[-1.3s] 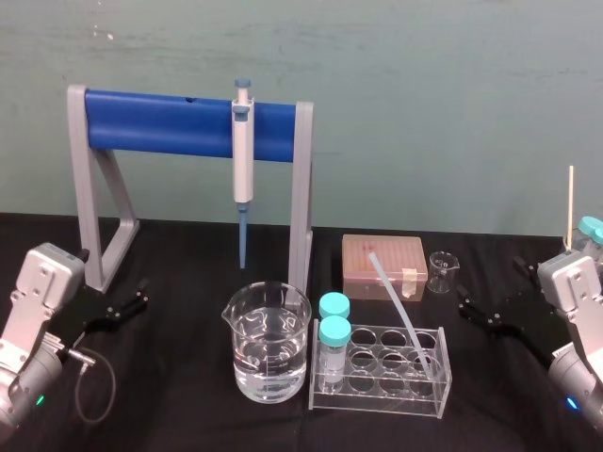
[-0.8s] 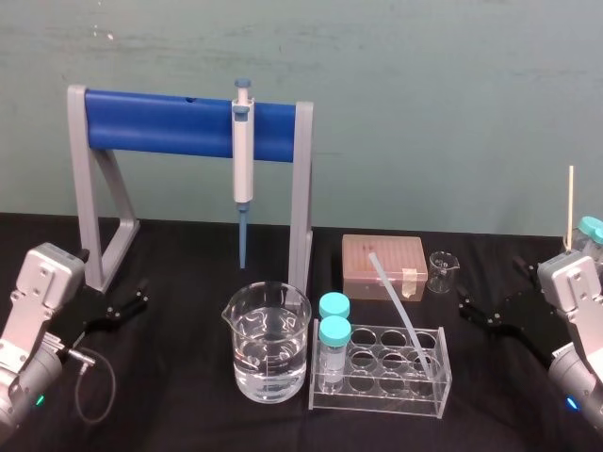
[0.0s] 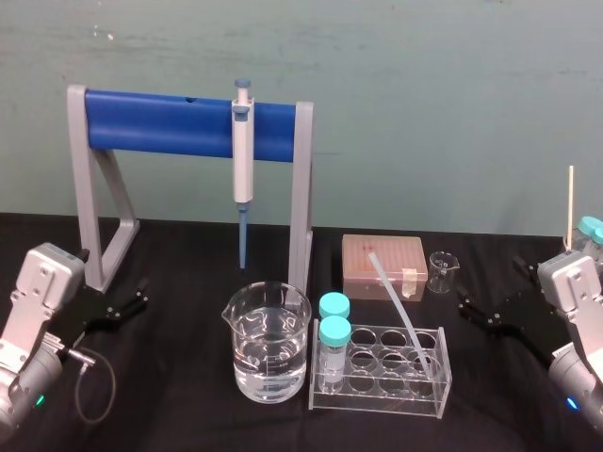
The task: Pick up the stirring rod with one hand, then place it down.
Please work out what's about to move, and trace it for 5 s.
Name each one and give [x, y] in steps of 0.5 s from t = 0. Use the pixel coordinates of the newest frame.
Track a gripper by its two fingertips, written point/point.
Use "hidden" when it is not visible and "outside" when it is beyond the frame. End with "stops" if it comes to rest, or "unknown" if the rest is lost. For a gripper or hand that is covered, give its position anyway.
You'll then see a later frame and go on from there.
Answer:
robot's right gripper: [460, 285]/[512, 259] [460, 285]/[512, 259] [460, 285]/[512, 259] [460, 285]/[512, 259] [458, 278]/[511, 252] [435, 270]/[489, 238] [390, 292]/[439, 251] [373, 292]/[419, 252] [368, 286]/[412, 250] [365, 288]/[407, 253] [364, 288]/[406, 253]

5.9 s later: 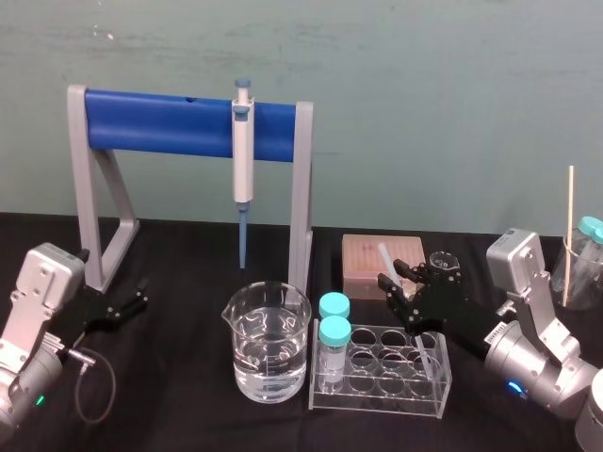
translucent white stirring rod: [407, 312] [408, 314] [408, 314] [415, 286] [432, 233] [455, 224] [461, 228] stops
robot's right gripper: [379, 276]/[393, 264] [386, 273]/[390, 270] [386, 273]/[390, 270] [396, 245]/[401, 241] [419, 192]/[424, 189] [446, 184]/[451, 182] [453, 187]/[458, 185] stops

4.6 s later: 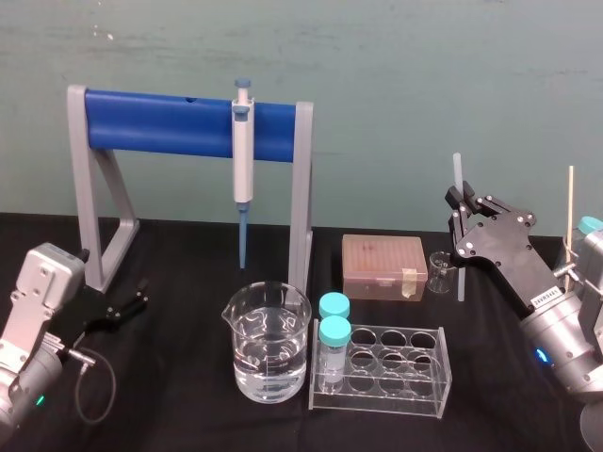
translucent white stirring rod: [461, 228] [461, 228] [461, 228] [461, 228] [461, 228] [461, 228] [460, 230] [450, 238] [425, 252] [413, 262] [413, 268]
robot's right gripper: [451, 187]/[457, 185] [451, 187]/[457, 185] [451, 187]/[457, 185] [451, 187]/[457, 185] [451, 187]/[457, 185] [451, 187]/[457, 185] [453, 187]/[458, 185] [438, 197]/[443, 194] [410, 214]/[415, 211] [399, 223]/[403, 220] [398, 230]/[403, 227]

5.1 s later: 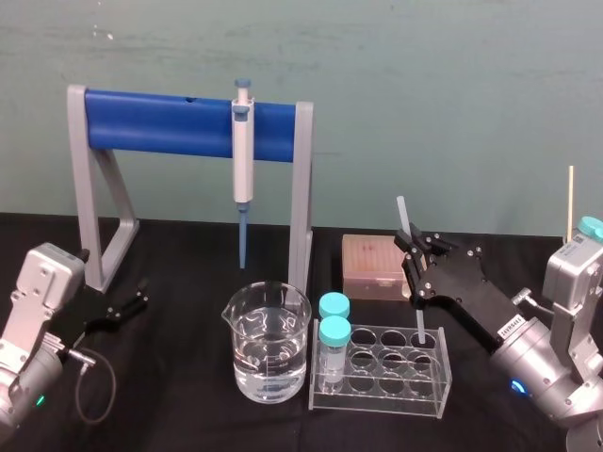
translucent white stirring rod: [414, 269] [414, 275] [408, 282] [407, 293] [407, 296] [407, 298] [407, 299] [406, 311] stops
robot's right gripper: [399, 231]/[403, 227] [399, 236]/[403, 233] [393, 244]/[397, 241] [388, 254]/[392, 252] [383, 265]/[387, 262] [388, 261]/[392, 258] [387, 262]/[392, 259] [375, 266]/[397, 250] [365, 274]/[407, 243] [371, 258]/[418, 225] [421, 218]/[475, 193]

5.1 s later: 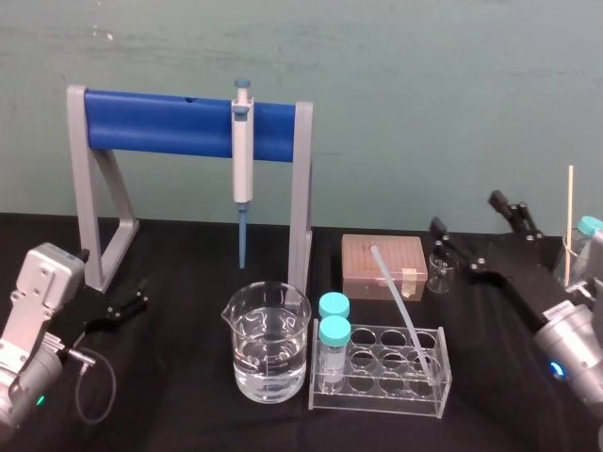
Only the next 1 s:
robot's right gripper: [437, 217]/[493, 194] [456, 266]/[509, 249] [456, 270]/[508, 253]

